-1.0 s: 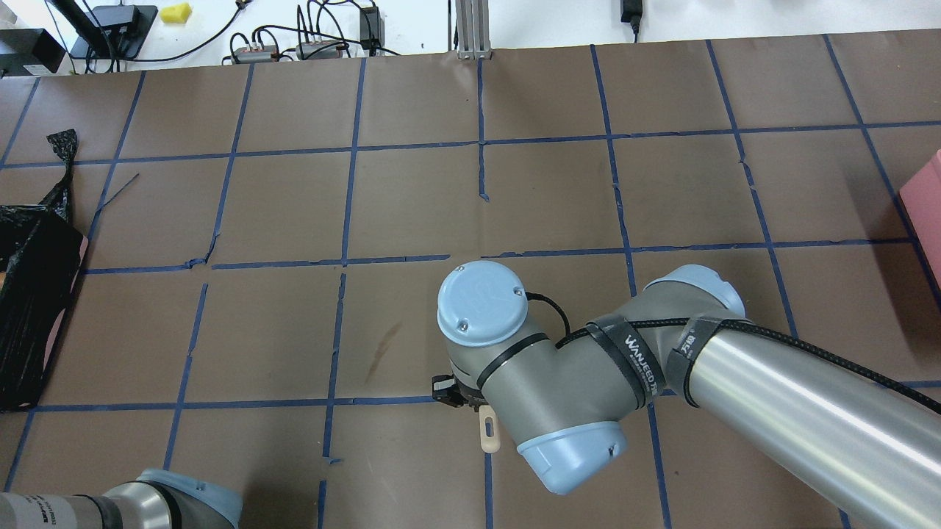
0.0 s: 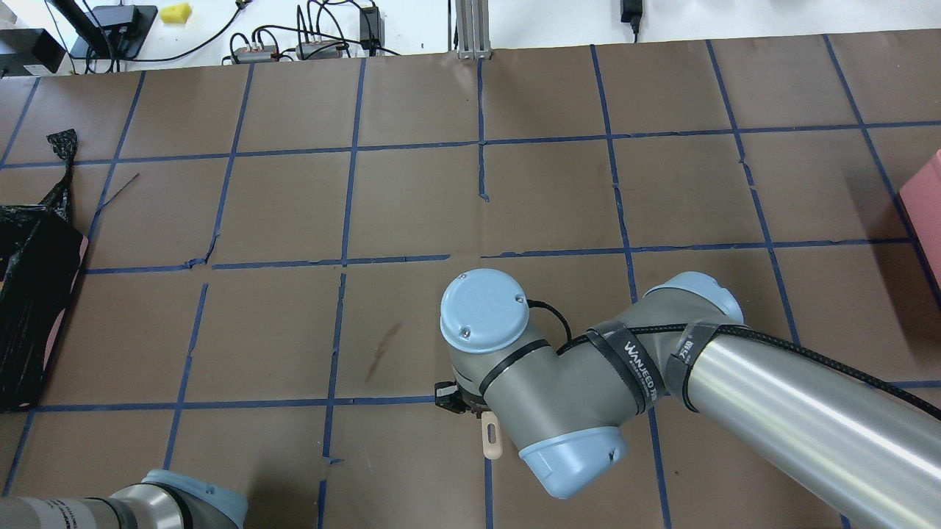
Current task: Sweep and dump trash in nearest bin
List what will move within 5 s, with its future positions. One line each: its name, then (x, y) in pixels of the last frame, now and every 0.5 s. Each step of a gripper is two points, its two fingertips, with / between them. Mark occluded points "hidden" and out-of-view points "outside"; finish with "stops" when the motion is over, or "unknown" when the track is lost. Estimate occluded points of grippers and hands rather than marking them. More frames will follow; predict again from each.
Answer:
white plastic dustpan: hidden hidden hidden hidden hidden hidden (24, 175) (125, 149) (228, 144) (332, 139) (421, 138)
robot's left gripper: outside outside outside outside outside outside outside outside/(16, 211) (136, 188)/(154, 198) (262, 185)/(281, 191) (370, 185)/(389, 190)
robot's right gripper: (481, 412)/(498, 411) (470, 410)/(510, 407) (458, 392)/(520, 388) (469, 332)/(532, 332) (526, 229)/(592, 236) (601, 132)/(675, 139) (650, 116)/(726, 122) (653, 115)/(729, 121) (657, 118)/(734, 124) stops

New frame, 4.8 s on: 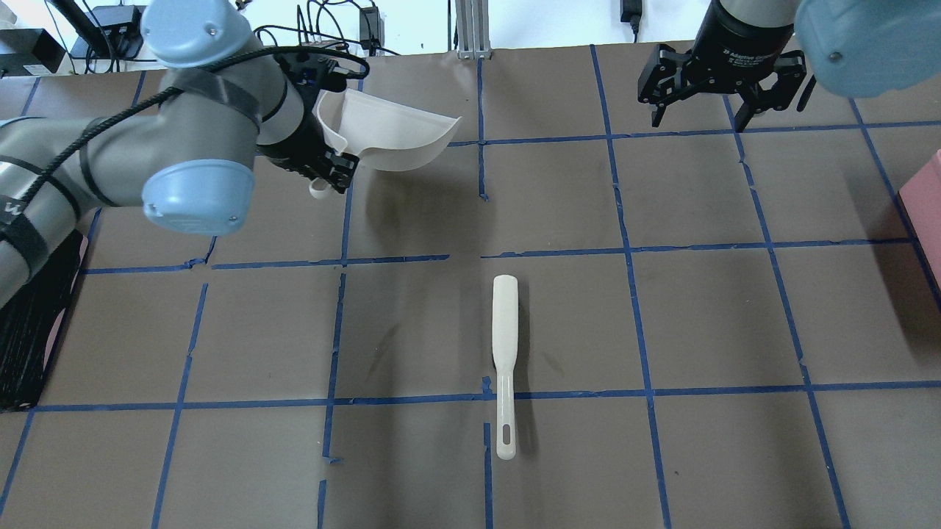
white hand brush with dark bristles: (506, 361) (507, 361) (508, 361) (509, 361) (509, 361) (509, 361) (509, 361) (510, 361) (526, 361) (552, 359) (560, 359)
white plastic dustpan: (385, 135) (470, 142) (494, 154) (511, 166) (500, 179) (494, 178) stops
robot's left gripper: (326, 183)/(345, 189) (421, 189)/(440, 194) (468, 204)/(487, 209) (469, 217)/(488, 221) (460, 234)/(479, 238) (446, 225)/(490, 234) (400, 198)/(456, 206) (278, 170)/(343, 177) (181, 167)/(258, 178) (173, 168)/(250, 179) (173, 167)/(251, 177)
robot's right gripper: (658, 121)/(734, 126) (657, 122)/(734, 127) (657, 122)/(733, 128) (657, 124)/(733, 129) (657, 126)/(733, 131) (657, 126)/(733, 131) (657, 126)/(733, 131) (656, 127)/(732, 132) (647, 147)/(723, 153) (645, 154)/(721, 160) (645, 154)/(721, 160)

